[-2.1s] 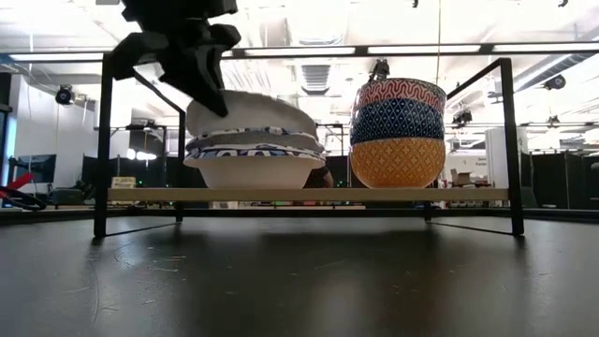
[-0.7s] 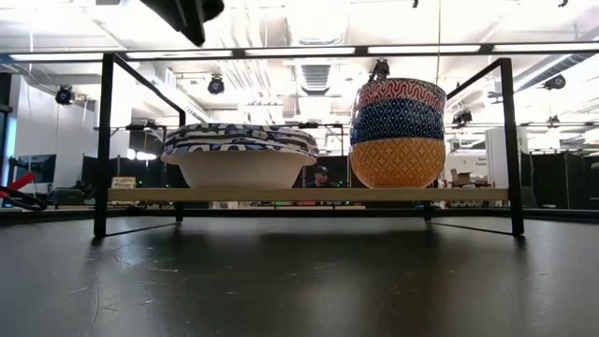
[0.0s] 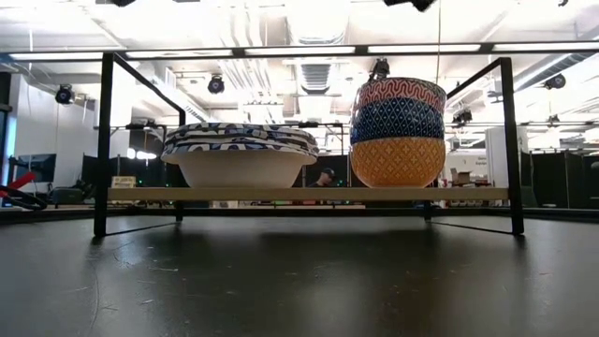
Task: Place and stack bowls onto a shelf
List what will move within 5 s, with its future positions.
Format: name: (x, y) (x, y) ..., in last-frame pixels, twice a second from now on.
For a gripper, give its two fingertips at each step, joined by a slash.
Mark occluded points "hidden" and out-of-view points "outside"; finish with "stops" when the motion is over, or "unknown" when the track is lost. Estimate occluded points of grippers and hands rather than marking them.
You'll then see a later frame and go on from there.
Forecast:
left gripper: outside (144, 21)/(130, 2) (142, 26)/(126, 9) (139, 31)/(122, 16) (138, 35)/(120, 21) (137, 39)/(119, 25) (137, 40)/(119, 24) (137, 40)/(119, 24) (137, 40)/(119, 24) (150, 59)/(140, 45) (160, 77)/(158, 66)
right gripper: outside (423, 5)/(438, 0) (429, 11)/(445, 0) (435, 18)/(451, 0) (444, 31)/(461, 11) (453, 44)/(472, 22) (450, 59)/(467, 37) (450, 63)/(466, 41) (463, 41)/(482, 19) (472, 28)/(487, 8) (477, 22)/(487, 4)

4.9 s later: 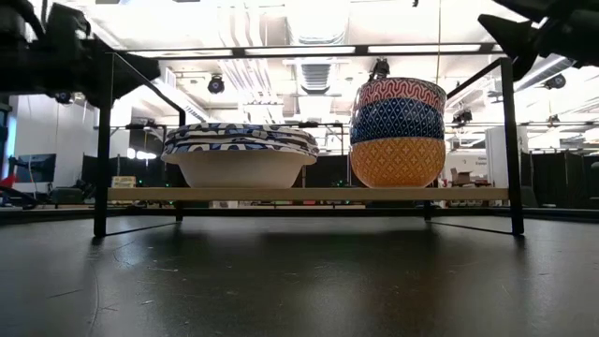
left gripper: (160, 74)/(157, 62) (159, 91)/(162, 84) (147, 102)/(147, 98) stops
right gripper: (478, 18)/(490, 0) (474, 39)/(475, 22) (478, 51)/(475, 37) (480, 57)/(475, 45) stops

